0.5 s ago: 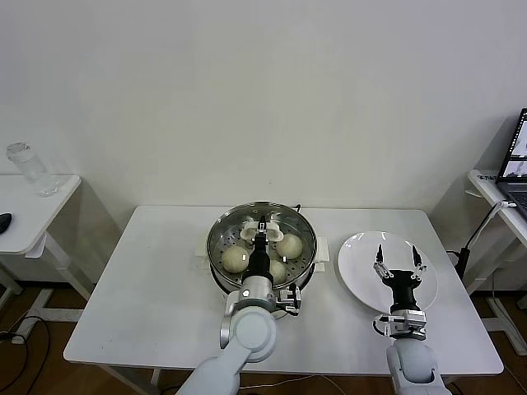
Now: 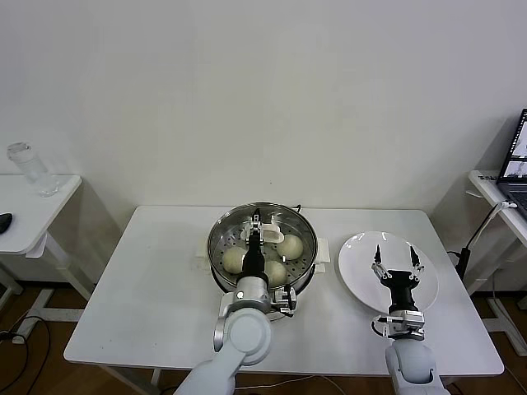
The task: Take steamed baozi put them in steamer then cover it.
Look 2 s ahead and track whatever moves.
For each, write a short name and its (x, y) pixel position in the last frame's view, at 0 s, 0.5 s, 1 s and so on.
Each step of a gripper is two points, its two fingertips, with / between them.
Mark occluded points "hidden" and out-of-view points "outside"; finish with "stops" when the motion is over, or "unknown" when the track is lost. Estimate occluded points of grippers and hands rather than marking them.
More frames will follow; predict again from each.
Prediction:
robot's left gripper: (258, 211)/(258, 225) (254, 213)/(257, 238) (211, 202)/(233, 227) (146, 218)/(181, 232) (123, 241)/(158, 250)
robot's right gripper: (415, 249)/(381, 248) (415, 247)/(382, 245) (413, 250)/(380, 248) (410, 258)/(377, 254) (403, 267)/(371, 263)

